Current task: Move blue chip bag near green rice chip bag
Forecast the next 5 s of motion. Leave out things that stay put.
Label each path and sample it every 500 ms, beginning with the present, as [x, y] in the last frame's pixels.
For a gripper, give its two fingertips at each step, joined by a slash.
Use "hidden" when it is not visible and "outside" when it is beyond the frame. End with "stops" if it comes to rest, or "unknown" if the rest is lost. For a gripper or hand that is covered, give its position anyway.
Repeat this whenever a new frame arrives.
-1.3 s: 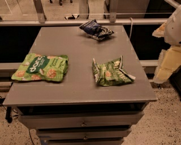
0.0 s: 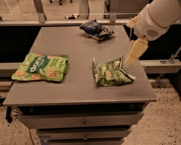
robot gripper: [127, 65]/[127, 25] [110, 56]/[115, 20] [97, 49]/[107, 18] [97, 49]/[107, 18] [94, 47]/[108, 19] [92, 42]/[109, 20] [94, 36]/[110, 20] [94, 34]/[108, 22] [93, 34]/[105, 24] [94, 34]/[101, 27] [95, 33]/[98, 29]

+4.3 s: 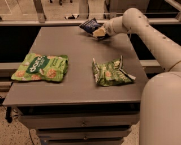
blue chip bag: [95, 29] [95, 29] [92, 29] [81, 27] [71, 31] [64, 37] [62, 42] [63, 47] [64, 49] stops
robot gripper: [94, 34]/[102, 26] [95, 33]/[99, 28] [96, 30]/[98, 27] [87, 29]/[89, 26] [77, 33]/[80, 28] [70, 39]/[72, 33] [68, 44]/[71, 37] [67, 49]/[69, 40] [69, 55]/[73, 36] [76, 57]/[82, 30] [91, 49]/[100, 23]

